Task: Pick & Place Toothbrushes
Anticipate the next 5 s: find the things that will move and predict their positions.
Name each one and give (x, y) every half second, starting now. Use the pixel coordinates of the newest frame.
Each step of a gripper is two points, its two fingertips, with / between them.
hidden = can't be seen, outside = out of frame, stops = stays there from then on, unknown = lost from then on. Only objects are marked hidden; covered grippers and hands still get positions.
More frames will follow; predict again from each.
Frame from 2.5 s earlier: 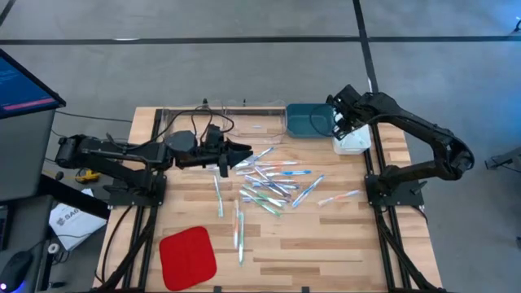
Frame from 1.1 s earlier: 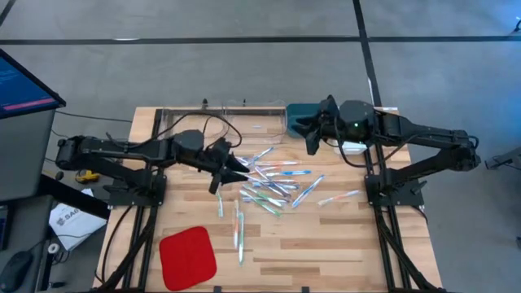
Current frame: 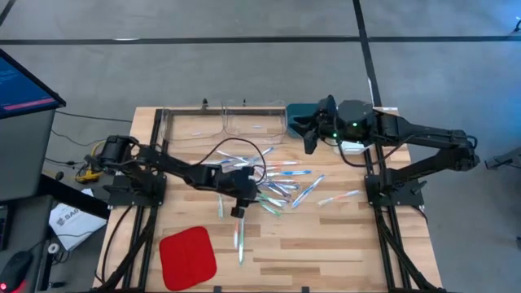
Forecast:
purple wrapped toothbrush: (272, 181) (272, 181) (272, 181) (272, 181) (272, 181) (272, 181) (272, 181) (272, 181) (272, 182) (277, 186) (290, 190)
robot's left gripper: (261, 192)/(259, 200) (259, 193)/(257, 200) (260, 190)/(259, 198) (262, 179)/(261, 186) (265, 181)/(264, 189) (263, 183)/(262, 191) (263, 180)/(262, 187) (259, 182)/(258, 189) (259, 184)/(258, 187) (256, 189)/(256, 190) (257, 181)/(257, 182)

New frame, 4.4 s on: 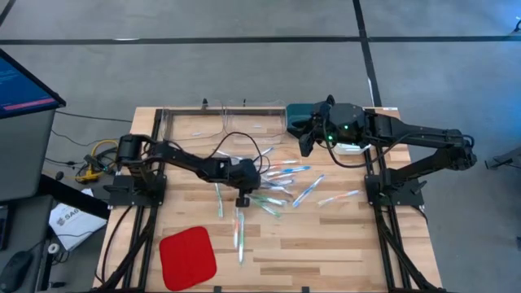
purple wrapped toothbrush: (268, 182) (270, 180) (269, 181) (267, 184) (266, 186) (266, 186) (266, 186) (265, 184) (263, 182) (262, 179) (259, 174)
purple wrapped toothbrush: (274, 185) (288, 189) (294, 192) (294, 194) (294, 195) (294, 195) (294, 195) (293, 196) (294, 195) (298, 194) (299, 195)

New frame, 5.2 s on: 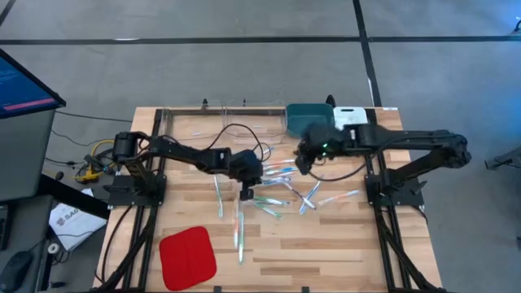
purple wrapped toothbrush: (257, 172) (254, 169) (252, 169) (251, 168) stops
robot's right gripper: (293, 154)/(297, 149) (283, 181)/(285, 176) (271, 199)/(273, 193) (267, 191)/(271, 184) (263, 195)/(268, 185) (262, 198)/(265, 189) (264, 196)/(268, 187) (265, 190)/(270, 181) stops

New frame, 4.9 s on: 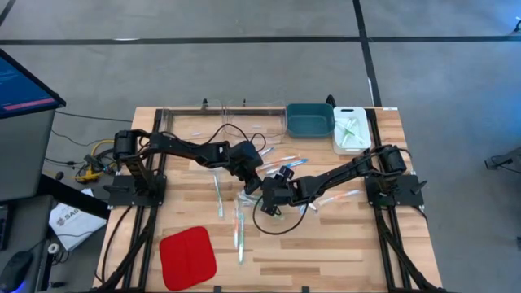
purple wrapped toothbrush: (248, 165) (248, 165) (248, 160) (238, 139) (218, 120) (202, 113) (201, 117) (199, 121) (199, 122) (198, 124) hidden
robot's left gripper: (262, 185)/(263, 186) (263, 184)/(263, 185) (260, 176)/(260, 176) (242, 149)/(242, 149) (212, 121)/(212, 121) (194, 115)/(194, 116) (196, 122)/(197, 122) (196, 120)/(197, 121) (194, 115)/(198, 121) (196, 104)/(203, 111) (217, 130)/(221, 138)
robot's right gripper: (264, 191)/(268, 182) (264, 191)/(269, 183) (263, 191)/(267, 182) (254, 188)/(257, 179) (255, 176)/(258, 166) (249, 164)/(253, 154) (247, 162)/(252, 152) (247, 164)/(251, 154) (247, 163)/(252, 153) (248, 160)/(252, 149) (251, 141)/(258, 130)

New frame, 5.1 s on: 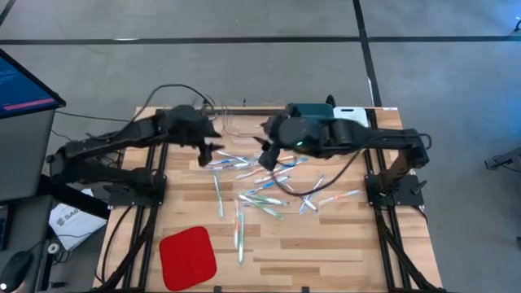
robot's left gripper: (222, 138)/(224, 147) (232, 163)/(234, 171) (235, 170)/(236, 179) (248, 176)/(250, 185) (258, 169)/(261, 177) (257, 167)/(260, 175) (252, 170)/(255, 178) (253, 167)/(256, 175) (254, 167)/(257, 175) (255, 169)/(257, 176) (254, 173)/(255, 174)
robot's right gripper: (255, 136)/(261, 125) (267, 145)/(269, 132) (273, 148)/(274, 137) (279, 143)/(280, 132) (280, 147)/(279, 137) (279, 145)/(279, 134) stops

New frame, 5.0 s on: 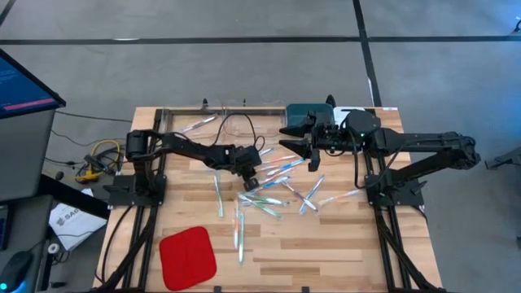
orange wrapped toothbrush: (258, 170) (254, 156) (255, 131) (260, 114) (261, 119) (258, 125) (257, 128) (257, 133) stops
robot's left gripper: (254, 173)/(255, 174) (251, 164)/(251, 164) (248, 130)/(249, 130) (258, 115)/(258, 115) (257, 122)/(257, 123) (255, 127)/(256, 128) (253, 125)/(255, 128) (255, 117)/(258, 123) (260, 107)/(264, 113) (268, 122)/(271, 128) (265, 150)/(268, 157)
robot's right gripper: (279, 141)/(280, 131) (279, 139)/(280, 129) (279, 135)/(280, 125) (279, 136)/(280, 127) (279, 140)/(280, 130) (279, 140)/(280, 130) (279, 140)/(280, 130) (279, 138)/(280, 128) (279, 133)/(280, 124) (280, 129)/(281, 120) (288, 159)/(290, 150)

